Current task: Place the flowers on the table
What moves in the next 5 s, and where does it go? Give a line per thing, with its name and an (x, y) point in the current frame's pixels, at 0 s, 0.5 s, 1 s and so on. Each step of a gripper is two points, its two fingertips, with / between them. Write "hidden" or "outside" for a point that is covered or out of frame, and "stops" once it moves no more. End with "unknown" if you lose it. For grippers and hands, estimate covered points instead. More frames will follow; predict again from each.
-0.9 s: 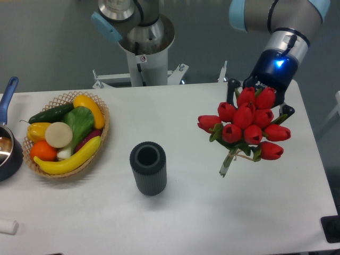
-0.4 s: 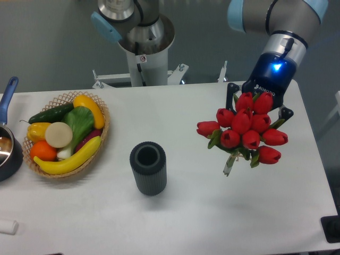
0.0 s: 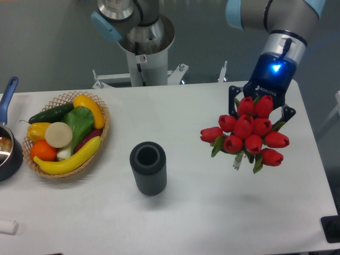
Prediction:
red tulip bouquet: (246, 135) (242, 147) (233, 161) (234, 171) (235, 180) (232, 190) (229, 195) stops
gripper: (253, 146)/(234, 139) (254, 152)/(235, 146) (248, 159)/(231, 153) (247, 166)/(234, 160) (246, 175)/(234, 168) (239, 189)/(228, 182) (238, 193)/(223, 182) (257, 187)/(229, 171) (302, 162)/(270, 147) (320, 125)/(292, 107) (323, 112)/(296, 95)

